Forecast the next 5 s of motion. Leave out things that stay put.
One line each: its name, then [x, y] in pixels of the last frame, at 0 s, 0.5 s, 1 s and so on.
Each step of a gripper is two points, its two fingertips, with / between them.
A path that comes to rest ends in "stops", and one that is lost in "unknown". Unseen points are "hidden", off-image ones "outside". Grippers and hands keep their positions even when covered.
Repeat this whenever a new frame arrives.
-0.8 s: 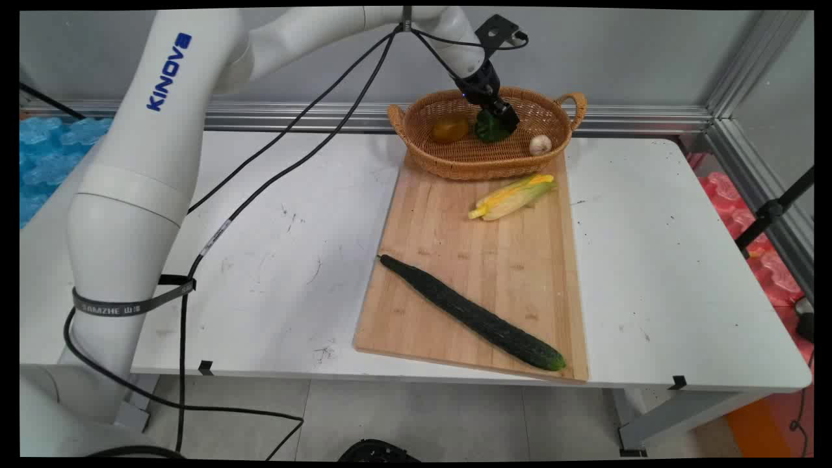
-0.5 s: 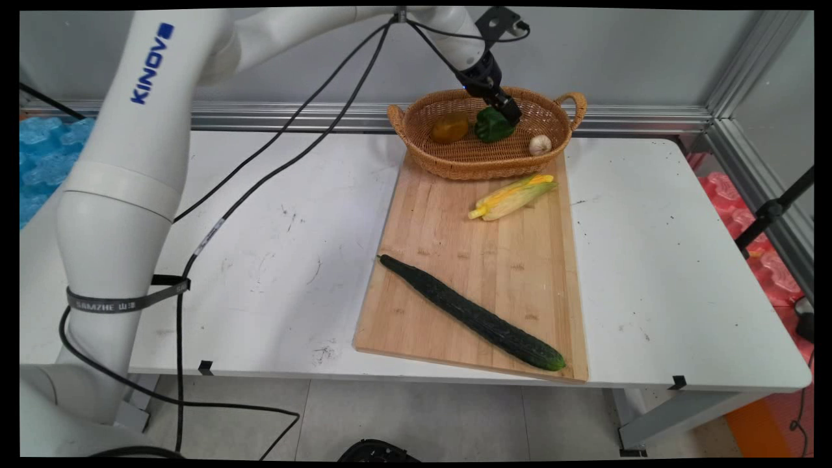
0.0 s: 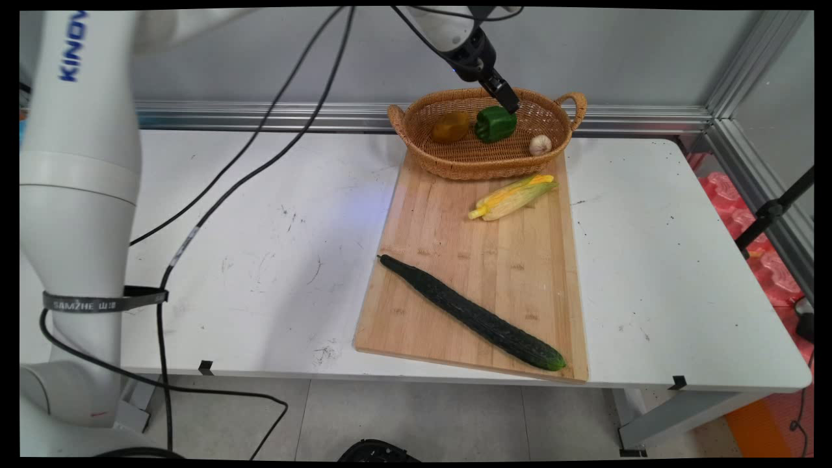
long dark green cucumber: [477, 317] [477, 317] [477, 317] [477, 317] [477, 317] [477, 317] [477, 317] [477, 317] [477, 313] [480, 284] [487, 217]
black robot gripper: [514, 109]/[507, 95] [488, 110]/[485, 95] [454, 133]/[456, 104] [421, 170]/[426, 128] [420, 218]/[435, 173] [422, 263]/[447, 219] [432, 299]/[462, 258] [445, 319]/[465, 284] [451, 315]/[462, 293] [455, 288]/[463, 266] [465, 227]/[469, 205]

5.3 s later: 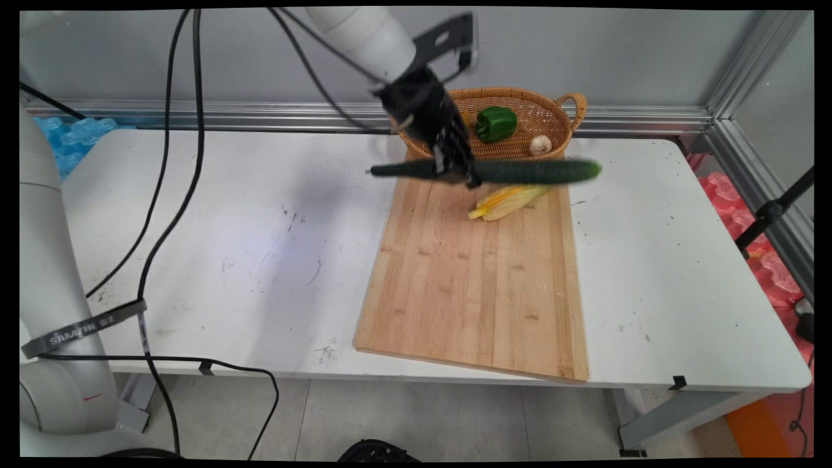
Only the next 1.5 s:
long dark green cucumber: [491, 172] [506, 109] [516, 105] [517, 119]
black robot gripper: [472, 185]/[473, 164] [490, 125]/[488, 105] [500, 119]/[497, 100] [504, 131]/[501, 113]

